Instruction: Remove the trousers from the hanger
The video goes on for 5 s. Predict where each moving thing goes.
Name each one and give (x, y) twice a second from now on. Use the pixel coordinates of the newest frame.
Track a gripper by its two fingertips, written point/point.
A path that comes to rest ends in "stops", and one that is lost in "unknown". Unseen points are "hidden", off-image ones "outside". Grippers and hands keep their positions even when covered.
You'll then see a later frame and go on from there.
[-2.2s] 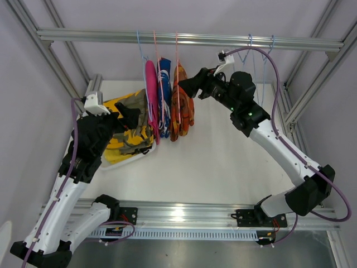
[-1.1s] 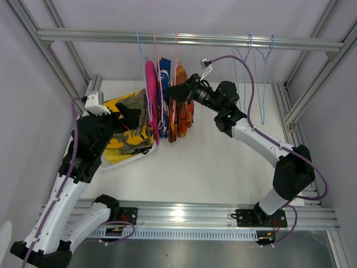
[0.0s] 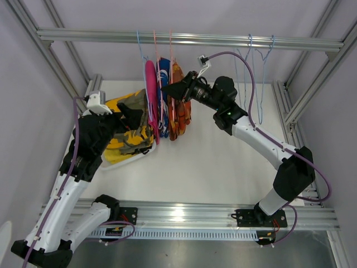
orange camouflage trousers: (178, 102) (178, 101) (180, 98) (184, 94) (204, 104) (218, 132) (216, 133) (214, 131) (212, 130) (210, 130) (207, 131)
pink wire hanger: (172, 79) (171, 73) (175, 67) (187, 68) (215, 89) (224, 119) (226, 123) (224, 124) (222, 125) (220, 127) (221, 129)
left gripper: (119, 104)/(142, 112) (119, 104)/(142, 112) (119, 103)/(143, 112) (122, 104)/(147, 113) (135, 113)/(156, 120) (158, 129)/(178, 138) (176, 145)/(199, 156) (184, 145)/(218, 165) (194, 145)/(229, 163) (200, 143)/(234, 159) (199, 142)/(227, 153)
right gripper: (161, 89)/(163, 91) (162, 83)/(164, 85) (167, 77)/(169, 79) (178, 77)/(180, 79) (208, 101)/(210, 104) (217, 130)/(219, 132) (220, 134)/(222, 137) (219, 135)/(221, 137) (219, 135)/(221, 138) (220, 136)/(222, 139) (223, 138)/(225, 141)

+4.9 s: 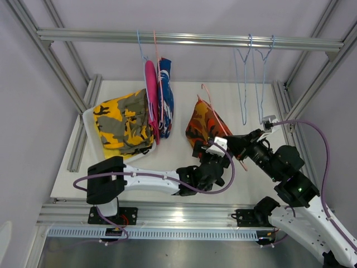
orange camouflage trousers: (207, 130) (205, 133) (206, 135) (189, 129) (172, 123) (141, 110) (95, 101) (77, 110) (91, 128) (104, 136) (112, 136)
pink wire hanger: (220, 128) (221, 133) (220, 135) (217, 136) (214, 137) (211, 140) (210, 143) (210, 145) (211, 147) (211, 149) (209, 151)
left gripper: (197, 142)/(230, 155) (203, 144)/(217, 145) (200, 138)/(207, 138) (177, 125)/(182, 127) (153, 113)/(157, 117) (114, 96)/(117, 102) (59, 82)/(63, 88) (45, 89)/(50, 94) (68, 110)/(72, 114) (97, 119)/(101, 122) (127, 118)/(131, 122)
right gripper: (221, 137)/(224, 140) (227, 142)/(229, 145) (226, 145)/(228, 148) (223, 147)/(225, 149) (220, 148)/(221, 150) (218, 150)/(220, 153) (217, 154)/(219, 156) (216, 155)/(218, 157) (218, 156)/(219, 158) (218, 158)/(220, 160) (217, 160)/(218, 162)

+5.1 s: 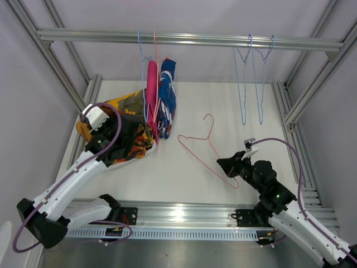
orange camouflage trousers: (114, 136) (118, 130) (116, 129) (116, 129) (118, 128) (121, 126) (122, 125) stops
pink wire hanger: (209, 151) (204, 152) (204, 154) (205, 156) (203, 156) (201, 156) (202, 157) (202, 159) (202, 159) (202, 159) (207, 152)
left gripper: (136, 117)/(139, 122) (139, 98)/(146, 106) (82, 103)/(119, 128) (104, 106)/(129, 138) (122, 100)/(140, 126) (136, 96)/(147, 113) (127, 105)/(136, 116) (121, 111)/(130, 117) (132, 107)/(138, 113) (132, 105)/(138, 111) (120, 101)/(134, 107)
right gripper: (216, 160)/(218, 162) (213, 162)/(215, 164) (213, 162)/(215, 164) (215, 164)/(216, 167) (213, 165)/(215, 167) (212, 166)/(213, 168) (212, 167)/(214, 169) (213, 167)/(215, 170) (213, 167)/(215, 170) (213, 167)/(215, 170) (216, 161)/(218, 163)

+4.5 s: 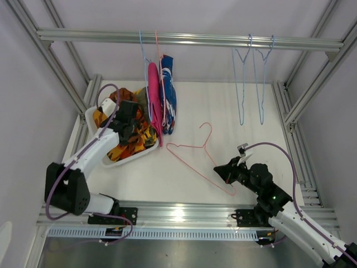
pink wire hanger: (202, 159) (208, 152) (213, 145) (213, 136) (214, 126) (228, 113) (241, 99) (237, 86) (234, 76) (229, 76) (228, 78)
left gripper: (132, 105)/(138, 111) (119, 100)/(134, 107) (106, 96)/(131, 102) (107, 100)/(131, 106) (108, 105)/(131, 110) (107, 107)/(130, 112) (107, 106)/(129, 111) (107, 105)/(128, 110) stops
right gripper: (213, 167)/(215, 170) (216, 161)/(218, 163) (219, 154)/(221, 156) (219, 147)/(222, 148) (219, 140)/(222, 140) (232, 130)/(235, 130) (242, 114)/(245, 114) (239, 98)/(242, 98) (235, 87)/(239, 86) (231, 87)/(234, 86) (218, 88)/(223, 89)

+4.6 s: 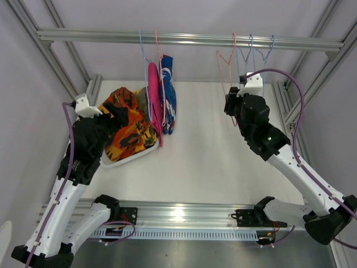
blue patterned trousers: (168, 95) (168, 95) (168, 95) (168, 95) (168, 95) (168, 95) (168, 94) (167, 92) (165, 87) (168, 94) (171, 102)
pink wire hanger: (162, 80) (162, 80) (162, 80) (162, 80) (162, 80) (162, 80) (162, 80) (163, 79) (165, 77) (169, 78) (175, 78)
right gripper: (230, 88)/(234, 88) (213, 88)/(219, 90) (197, 88)/(204, 92) (180, 89)/(189, 94) (163, 89)/(174, 96) (153, 88)/(163, 96) (152, 87)/(158, 92) (153, 86)/(157, 89) (158, 86)/(160, 88) (165, 84)/(168, 87) (175, 82)/(177, 84)

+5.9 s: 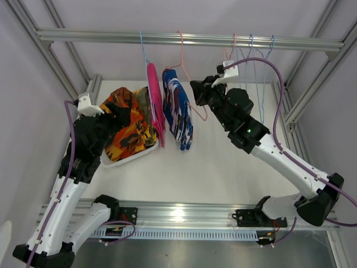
blue patterned trousers: (177, 109) (180, 101) (181, 96) (181, 98) (181, 98) (180, 97) (179, 90) (179, 89) (170, 84) (173, 83) (174, 93)
pink wire hanger: (185, 80) (180, 80) (177, 80) (177, 82) (177, 82) (177, 81) (177, 79) (176, 78) (170, 74) (171, 73) (183, 89)
left gripper: (107, 103)/(130, 109) (107, 103)/(131, 109) (107, 103)/(131, 109) (107, 103)/(131, 109) (107, 103)/(131, 109) (107, 103)/(131, 109) (108, 103)/(132, 109) (110, 103)/(133, 109) (110, 103)/(133, 109) (110, 103)/(134, 109) (119, 106)/(143, 113)
right gripper: (190, 82)/(192, 84) (186, 85)/(191, 97) (179, 87)/(187, 105) (168, 91)/(181, 104) (164, 95)/(176, 105) (165, 93)/(167, 95) (165, 94)/(167, 96) (164, 94)/(167, 96) (161, 90)/(163, 93) (161, 91)/(163, 93) (178, 109)/(181, 111)

